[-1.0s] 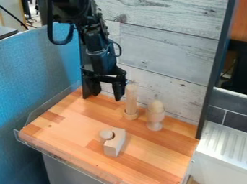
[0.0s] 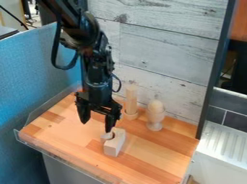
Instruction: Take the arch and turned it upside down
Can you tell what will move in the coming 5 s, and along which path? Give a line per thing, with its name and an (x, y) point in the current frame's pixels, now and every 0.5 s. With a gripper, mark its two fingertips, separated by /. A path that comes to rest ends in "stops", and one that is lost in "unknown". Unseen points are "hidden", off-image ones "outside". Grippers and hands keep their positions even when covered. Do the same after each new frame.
wooden arch block: (115, 142) (115, 142) (115, 142) (115, 142) (115, 142) (115, 142) (115, 141) (123, 143) (127, 144) (124, 145) (127, 147)
black robot gripper: (84, 124)/(108, 133) (91, 129)/(115, 138) (91, 139)/(115, 149) (93, 142)/(116, 152) (95, 146)/(117, 155) (97, 148)/(118, 158) (101, 148)/(115, 157) (107, 146)/(118, 160) (111, 143)/(117, 160) (109, 140)/(112, 157) (110, 142)/(115, 165)

